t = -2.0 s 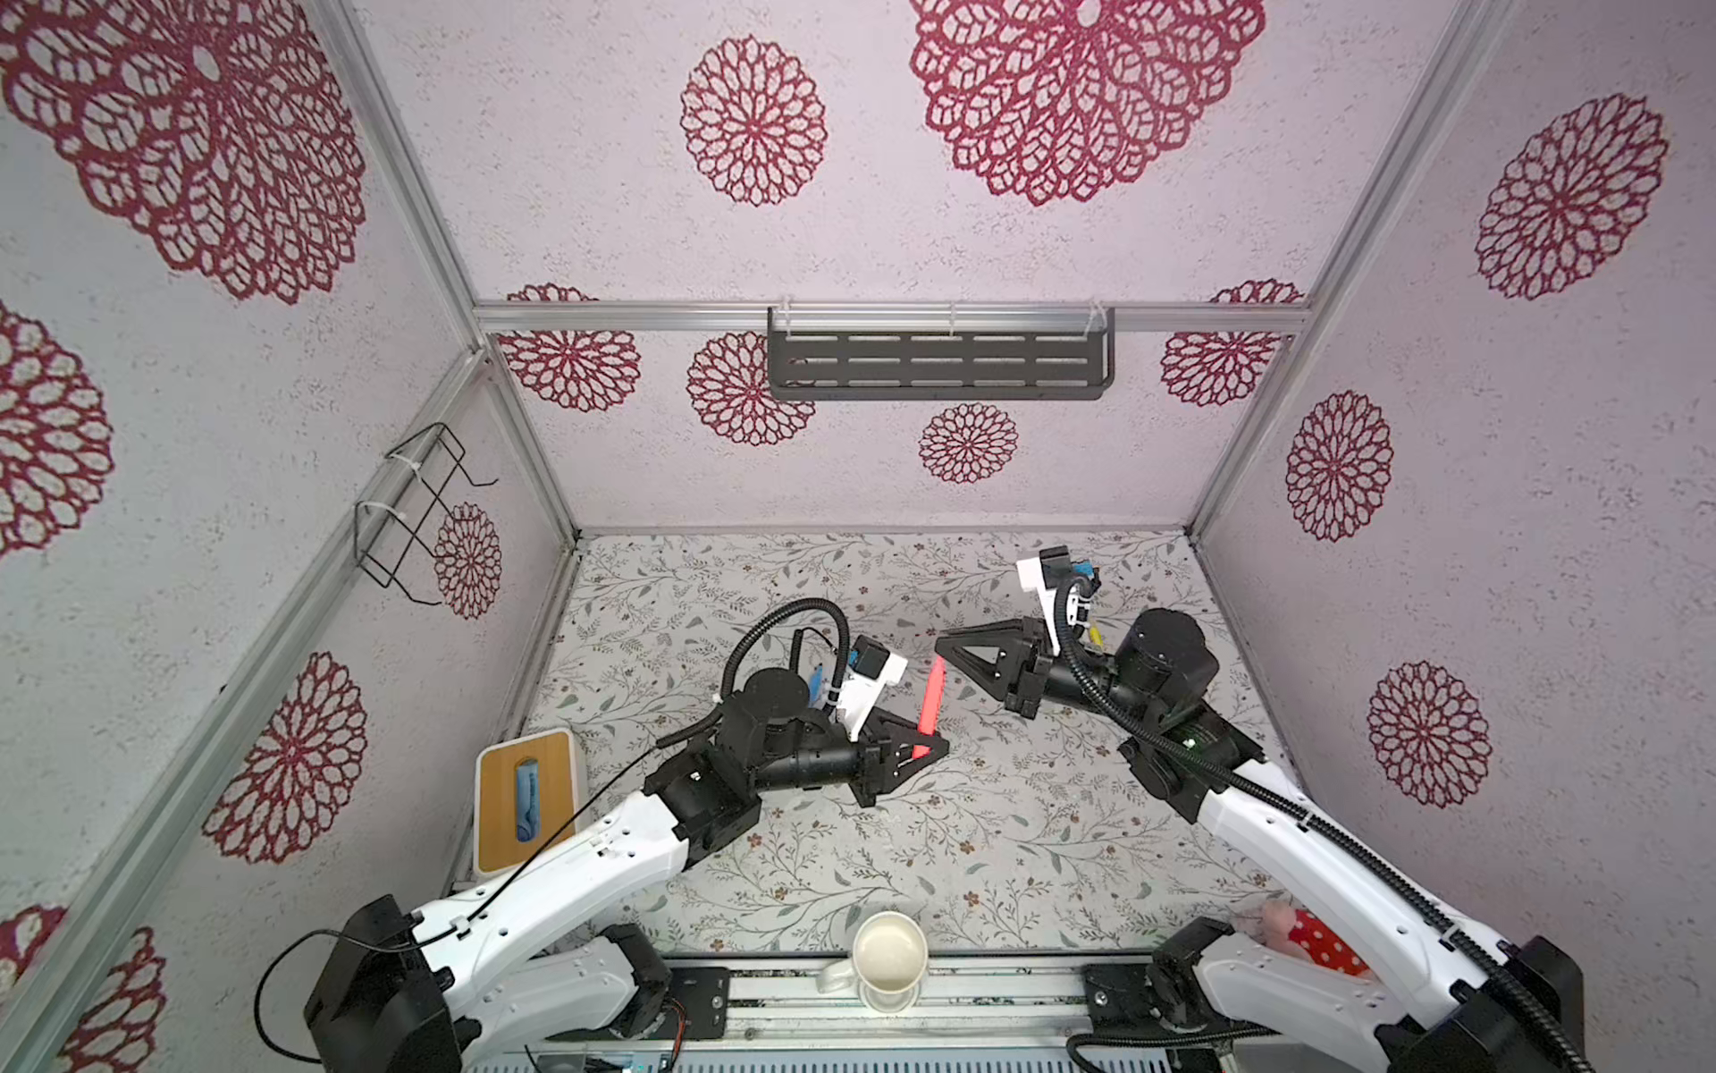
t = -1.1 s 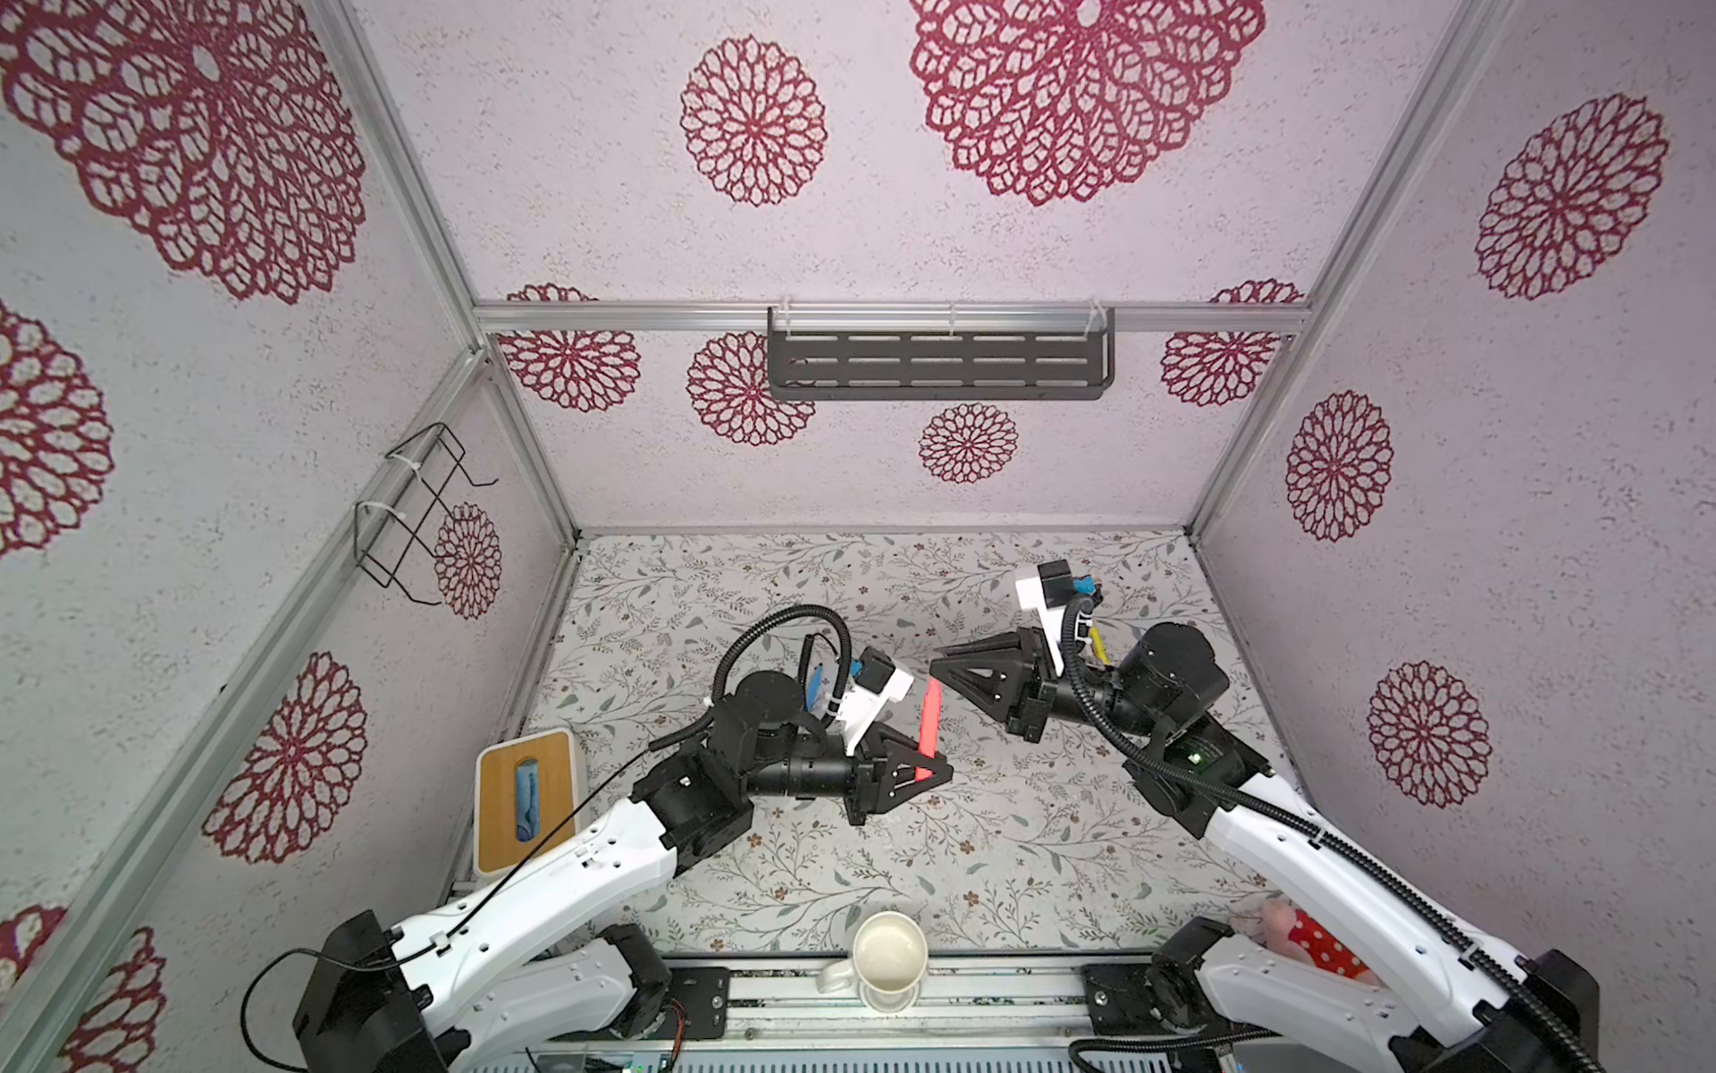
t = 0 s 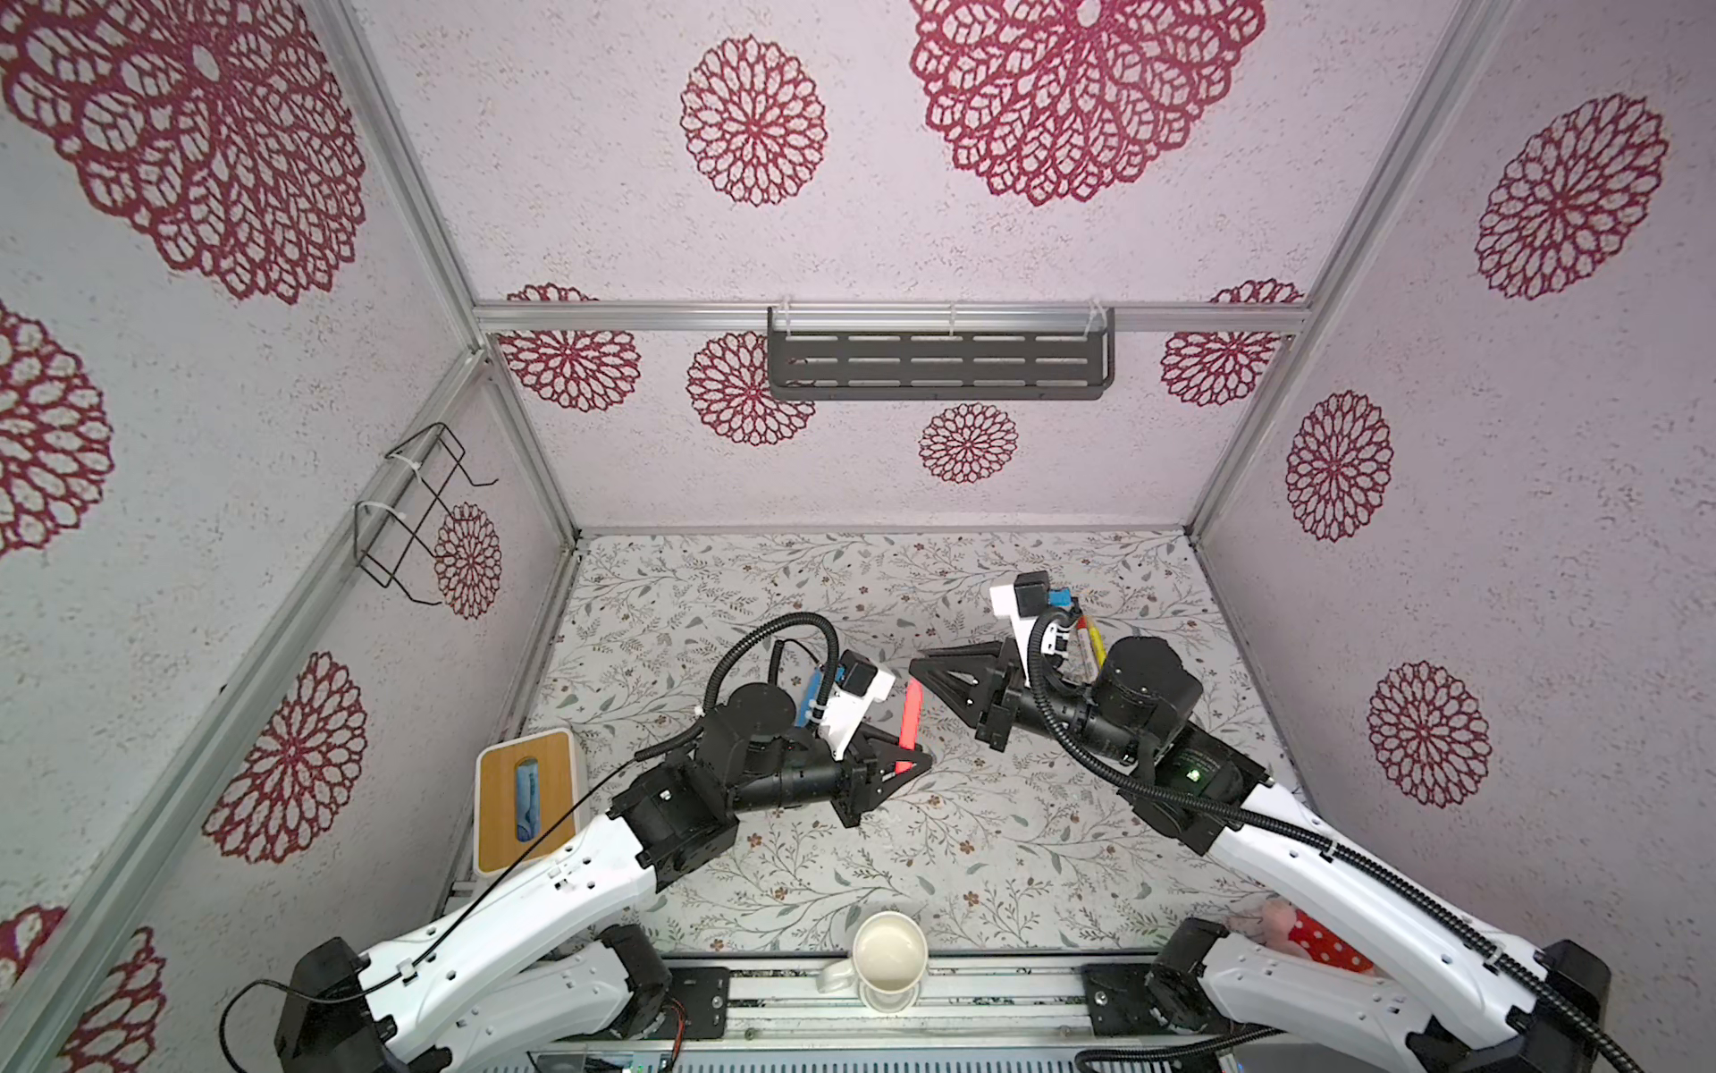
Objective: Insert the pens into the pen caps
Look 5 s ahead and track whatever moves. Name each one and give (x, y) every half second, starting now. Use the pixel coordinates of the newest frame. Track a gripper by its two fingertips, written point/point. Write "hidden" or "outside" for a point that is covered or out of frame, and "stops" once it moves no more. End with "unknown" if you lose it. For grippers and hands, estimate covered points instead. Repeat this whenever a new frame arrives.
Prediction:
pink pen: (909, 719) (901, 711) (896, 689) (872, 652) (877, 658) (900, 684) (911, 697) (915, 702) stops
robot's left gripper: (920, 748)/(927, 756) (907, 736)/(916, 743) (905, 725)/(914, 732) (889, 683)/(899, 690) (897, 691)/(907, 697) (916, 713)/(926, 720) (921, 718)/(931, 726) (922, 720)/(933, 728) (921, 732)/(931, 739) stops
robot's right gripper: (910, 670)/(913, 664) (899, 662)/(904, 657) (894, 675)/(904, 665) (894, 742)/(913, 717) (914, 658)/(939, 633) (896, 623)/(923, 604) (880, 620)/(899, 605) (885, 620)/(891, 614) (895, 636)/(901, 630) stops

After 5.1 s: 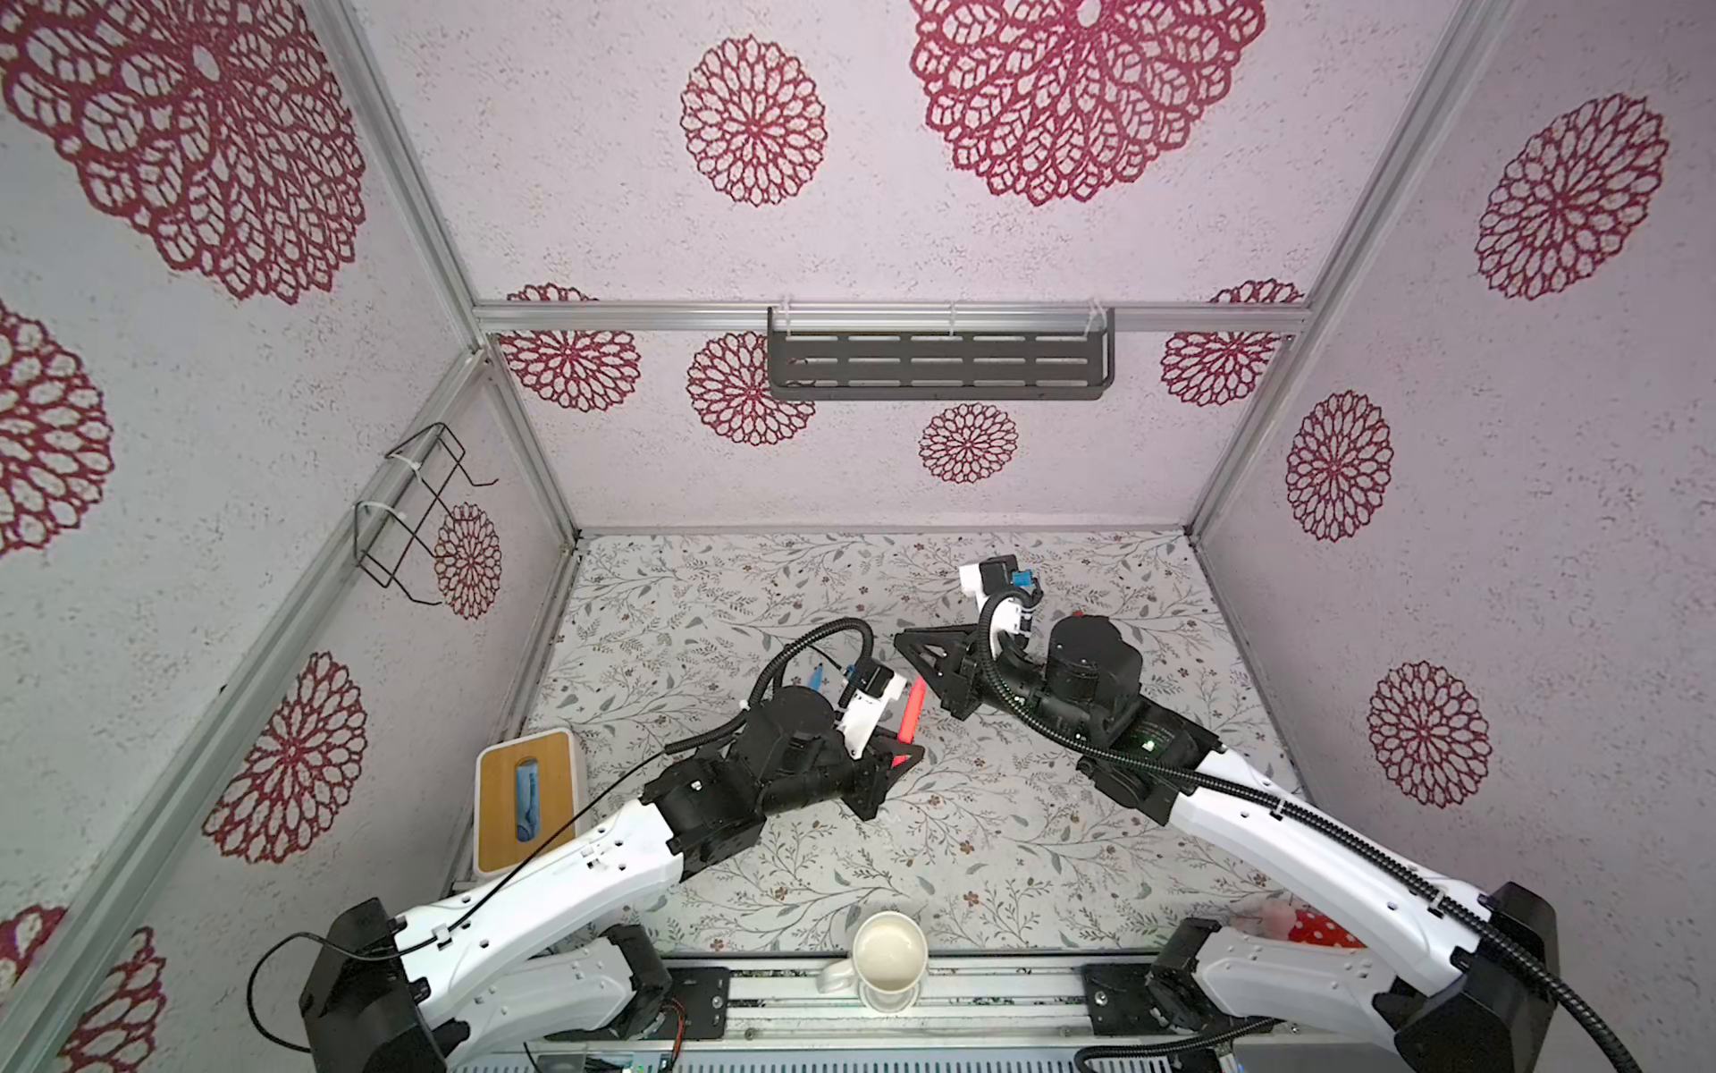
pink pen: (912, 716) (906, 721) (900, 725) (893, 727) (884, 725) (876, 725) (875, 723) (872, 697) (846, 657) (857, 657) (871, 666)
robot's left gripper: (909, 740)/(918, 748) (905, 746)/(914, 752) (900, 749)/(909, 756) (891, 754)/(900, 760) (880, 752)/(888, 758) (874, 751)/(882, 756) (871, 752)/(879, 757) (884, 719)/(891, 726) (852, 676)/(861, 679) (869, 690)/(879, 695) (882, 696)/(891, 702)
robot's right gripper: (895, 645)/(901, 641) (894, 650)/(900, 646) (889, 653)/(895, 650) (882, 659)/(889, 656) (872, 659)/(878, 657) (865, 660)/(872, 657) (862, 659)/(869, 656) (862, 630)/(871, 625) (901, 686)/(925, 658) (893, 702)/(920, 677) (894, 703)/(922, 679)

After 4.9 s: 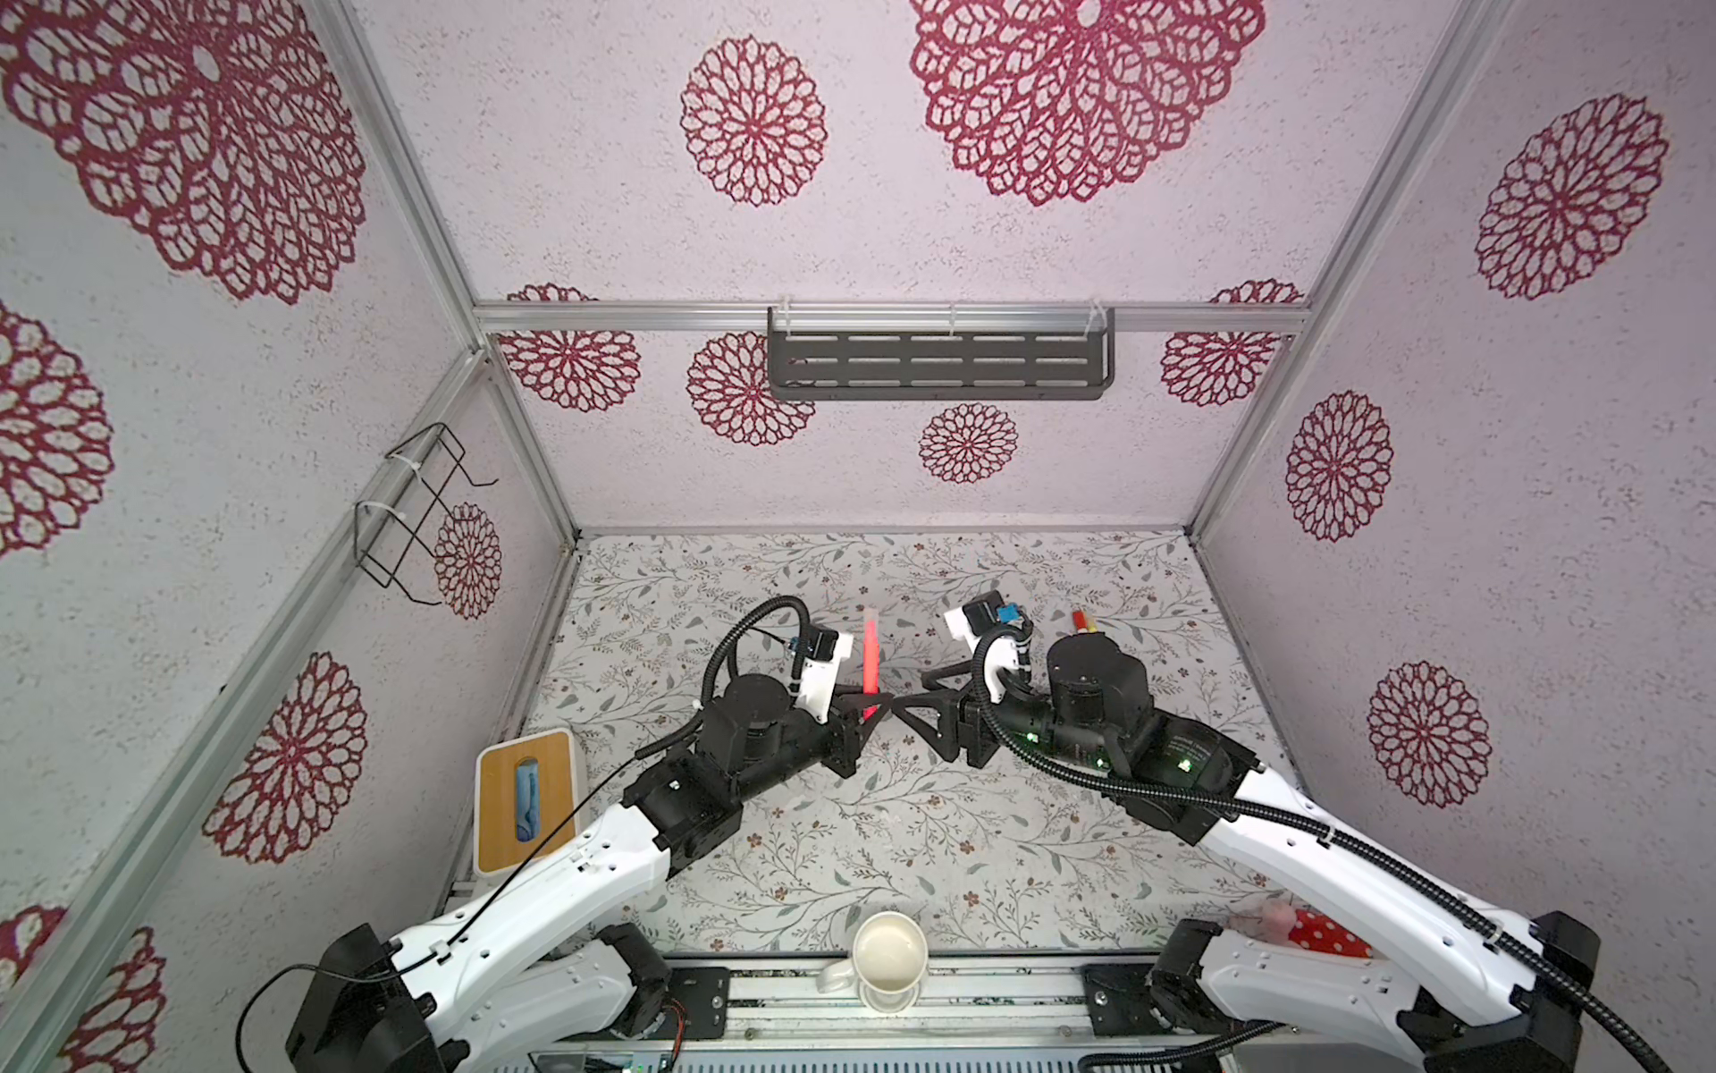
pink pen: (869, 665) (879, 668) (879, 663) (885, 668) (887, 666) (894, 667) (919, 663) (970, 653) (1020, 656) (1056, 670) (1067, 664)
robot's left gripper: (880, 695)/(890, 700) (888, 700)/(898, 705) (890, 694)/(900, 700) (894, 698)/(904, 704) (898, 698)/(908, 704) (901, 700)/(910, 706) (905, 698)/(927, 712) (862, 677)/(912, 701) (833, 684)/(881, 701) (822, 689)/(867, 702) (817, 689)/(862, 701)
robot's right gripper: (894, 703)/(922, 679) (891, 702)/(919, 680) (879, 703)/(903, 685) (876, 685)/(897, 669) (873, 677)/(882, 670) (877, 676)/(884, 672) (898, 676)/(905, 672) (959, 653)/(967, 651) (1018, 660)/(1029, 659) (1058, 679)/(1068, 678) (1068, 661)/(1077, 660)

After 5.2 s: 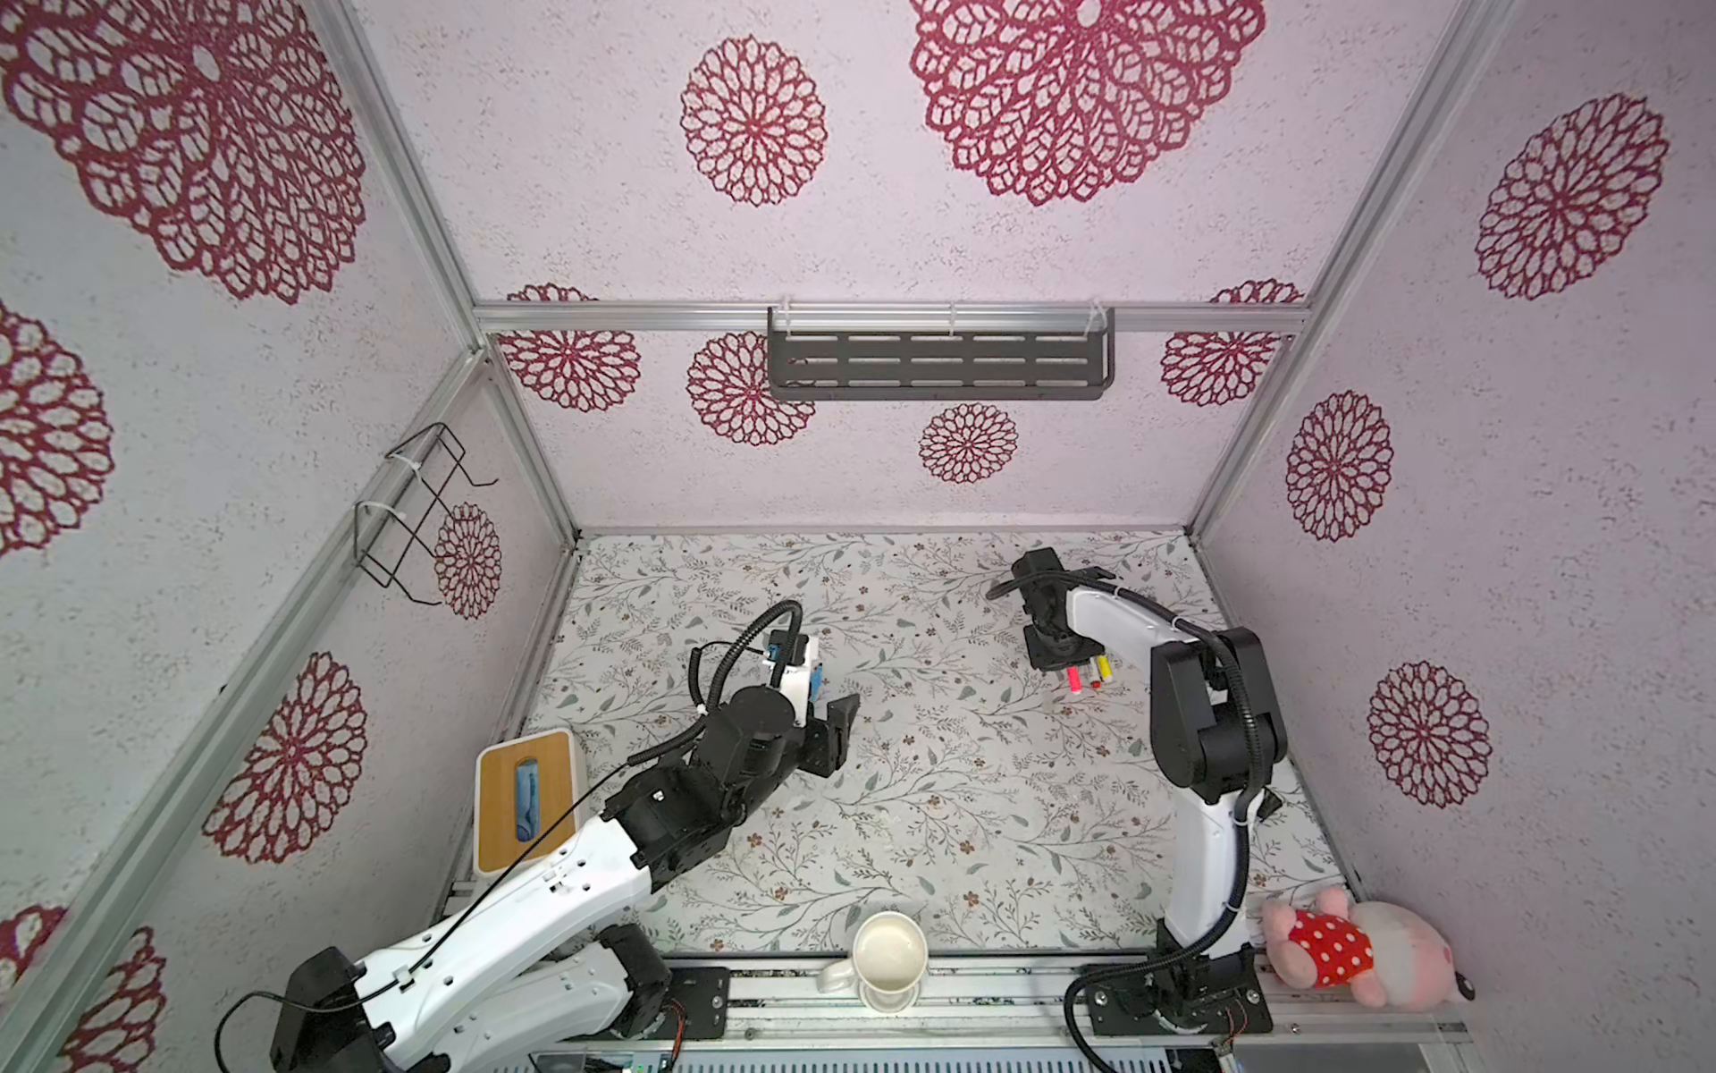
blue pen: (812, 692) (812, 692) (812, 692) hidden hidden hidden hidden hidden hidden (853, 692) (861, 691)
robot's left gripper: (812, 689)/(857, 701) (804, 692)/(849, 703) (801, 692)/(847, 703) (780, 709)/(819, 707) (792, 707)/(823, 706) (788, 713)/(816, 712) (790, 721)/(813, 721) (798, 721)/(810, 722) (806, 730)/(816, 731) (828, 720)/(838, 721) (857, 718)/(867, 720)
robot's right gripper: (1068, 658)/(1077, 656) (1072, 653)/(1092, 648) (1072, 650)/(1098, 644) (1053, 642)/(1081, 640) (1047, 659)/(1075, 658) (1045, 670)/(1072, 670) (1045, 675)/(1073, 675) (1045, 676)/(1072, 676) (1037, 675)/(1064, 676) (992, 688)/(1016, 688) (920, 696)/(939, 693)

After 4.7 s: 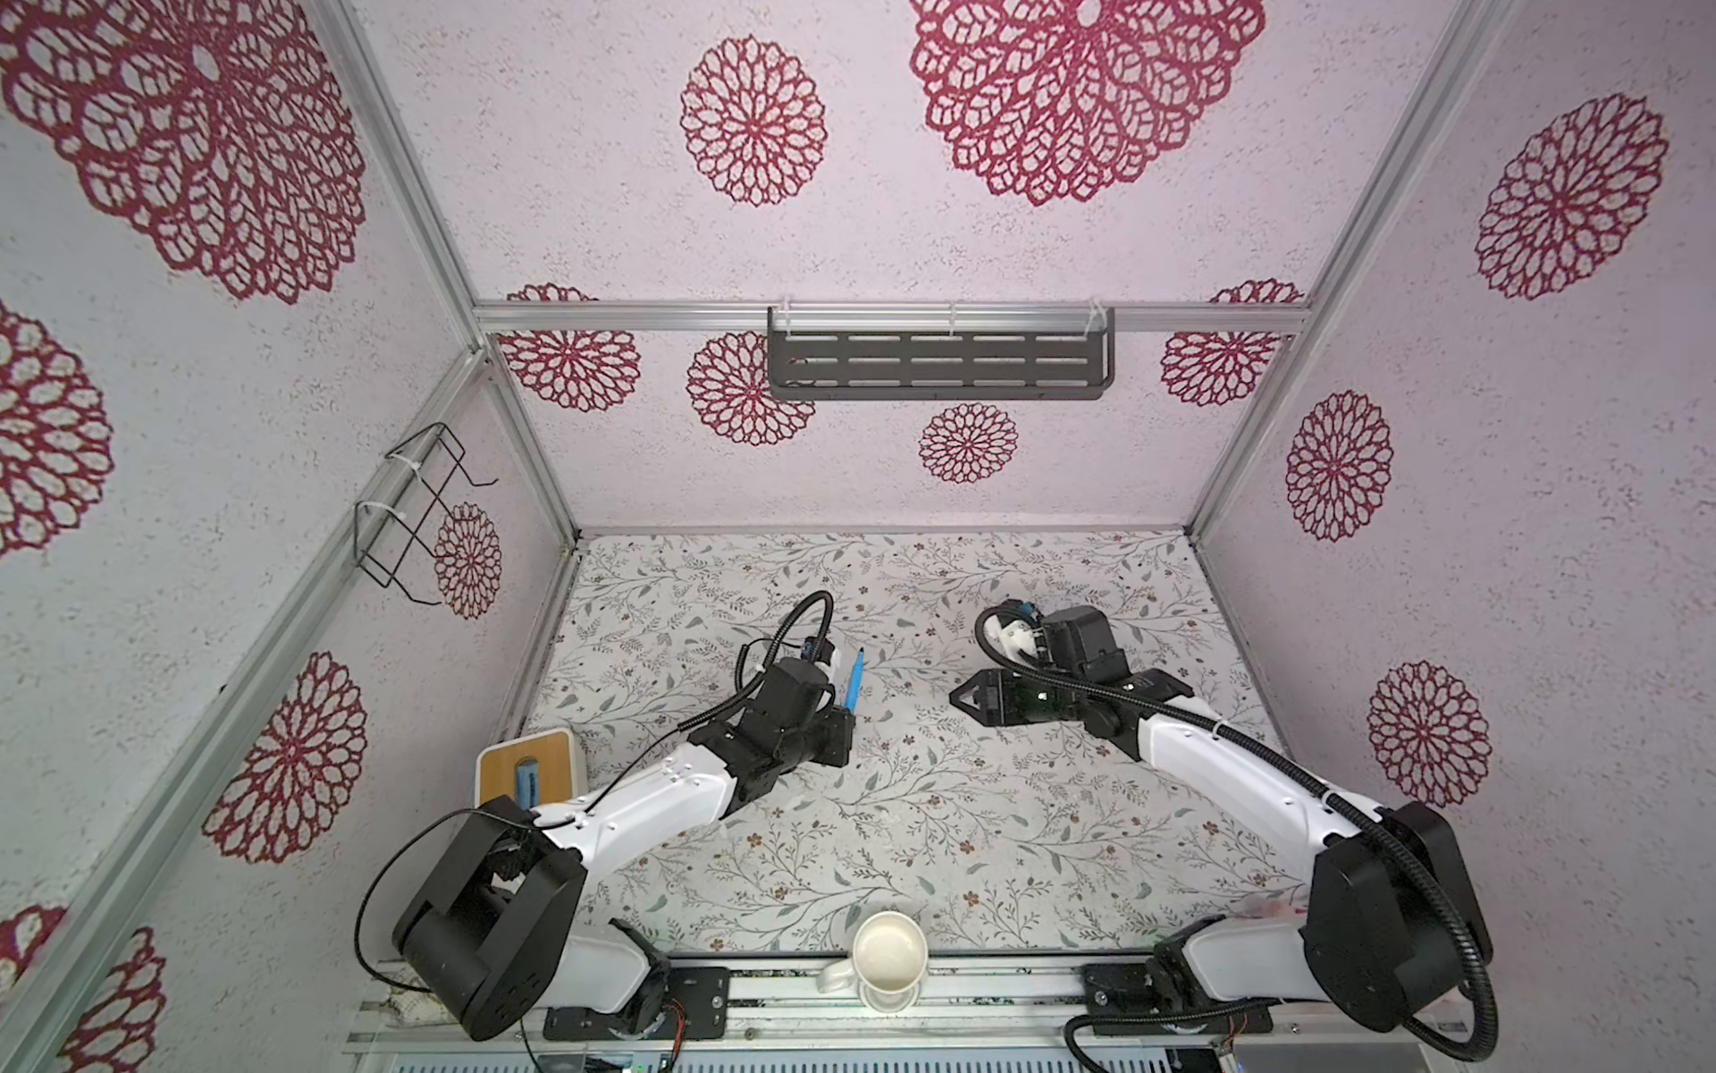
blue pen: (853, 692) (869, 689) (879, 686) stops
robot's left gripper: (842, 721)/(852, 723) (861, 719)/(870, 722) (871, 717)/(880, 720) (882, 717)/(890, 720) (885, 720)/(894, 723) (886, 719)/(897, 723) (895, 737)/(919, 747) (896, 730)/(914, 738) (894, 727)/(902, 730) stops
robot's right gripper: (952, 698)/(973, 697) (909, 694)/(927, 691) (891, 686)/(908, 682) (880, 685)/(897, 682) (874, 689)/(888, 687) (878, 688)/(882, 687) (874, 690)/(879, 689) (874, 692)/(878, 690) (871, 694)/(875, 692) (869, 694)/(882, 689) (868, 674)/(879, 669)

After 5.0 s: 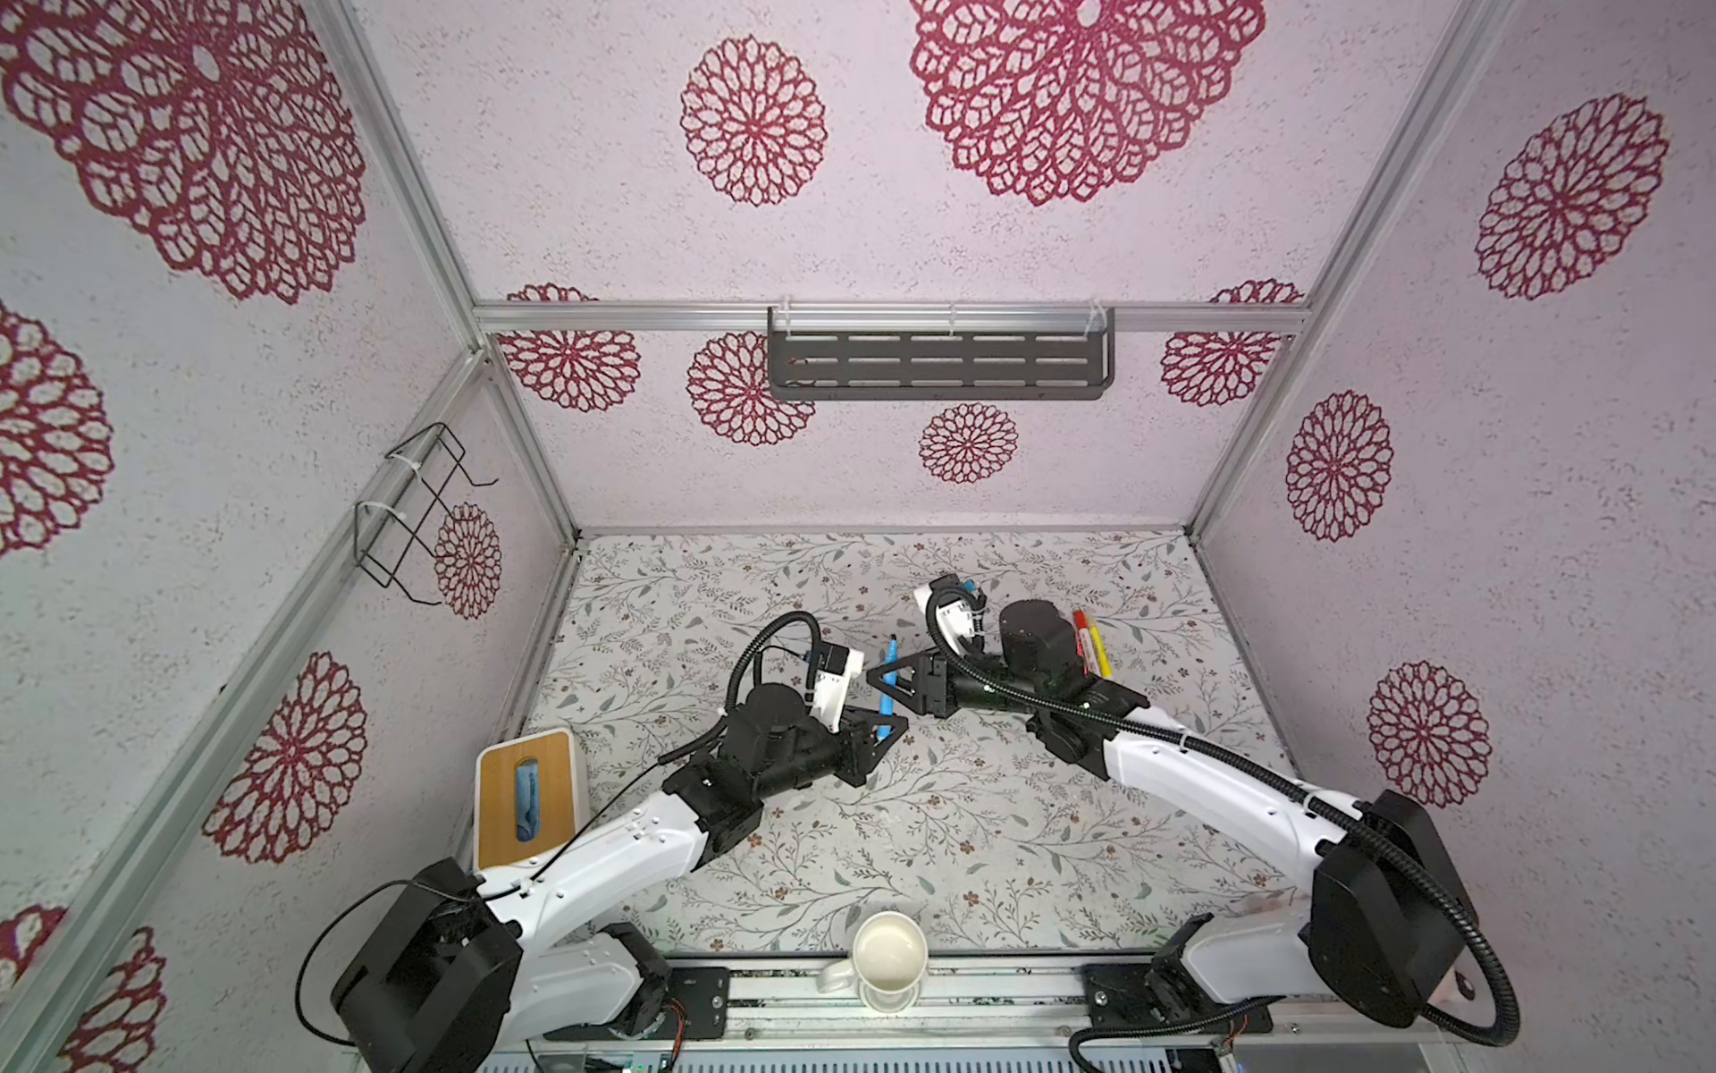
robot's right gripper: (868, 676)/(880, 671) (874, 668)/(879, 666) (875, 674)/(880, 672) (877, 677)/(882, 675) (898, 671)/(915, 664) (1000, 652)/(1027, 656) (1035, 678)/(1057, 682) (1045, 693)/(1063, 696) (1041, 698)/(1054, 700) (1029, 699)/(1038, 700) (989, 642)/(994, 643)

